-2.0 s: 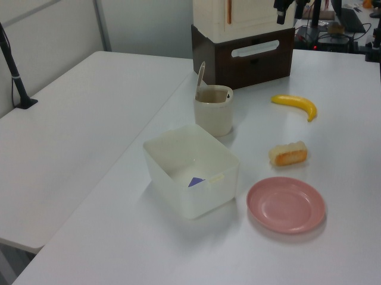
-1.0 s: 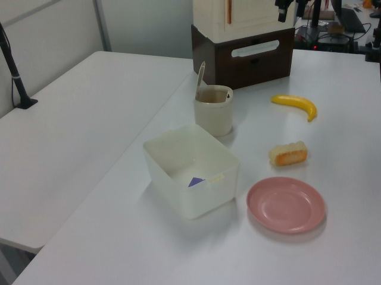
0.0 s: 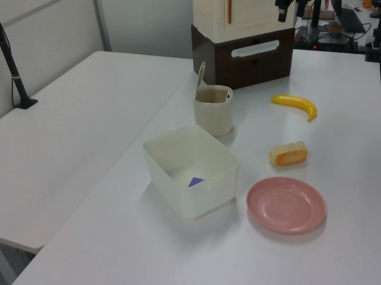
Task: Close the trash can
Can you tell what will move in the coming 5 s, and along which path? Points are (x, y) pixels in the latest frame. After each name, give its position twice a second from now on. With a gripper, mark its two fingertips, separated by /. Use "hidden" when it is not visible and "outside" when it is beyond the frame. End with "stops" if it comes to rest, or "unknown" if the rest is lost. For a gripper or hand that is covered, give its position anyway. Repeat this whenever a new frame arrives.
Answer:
gripper: (299, 18)/(282, 22) (299, 18)/(282, 22) (299, 18)/(282, 22) (301, 16)/(284, 22) (287, 26)/(276, 32) (258, 51)/(258, 51) (220, 56)/(220, 56) (203, 52)/(203, 52) (198, 67)/(198, 67) (198, 65)/(198, 65) (204, 68)/(204, 68)

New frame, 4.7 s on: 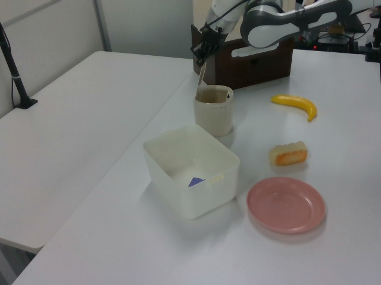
gripper: (200, 64)/(199, 64) (208, 77)/(207, 77) (214, 89)/(213, 89) (217, 91)/(217, 91) (221, 94)/(221, 94) (224, 94)/(223, 94) (226, 95)/(226, 96) (227, 86)/(227, 86) (253, 42)/(252, 42) (307, 12)/(306, 13) (314, 7)/(307, 13)

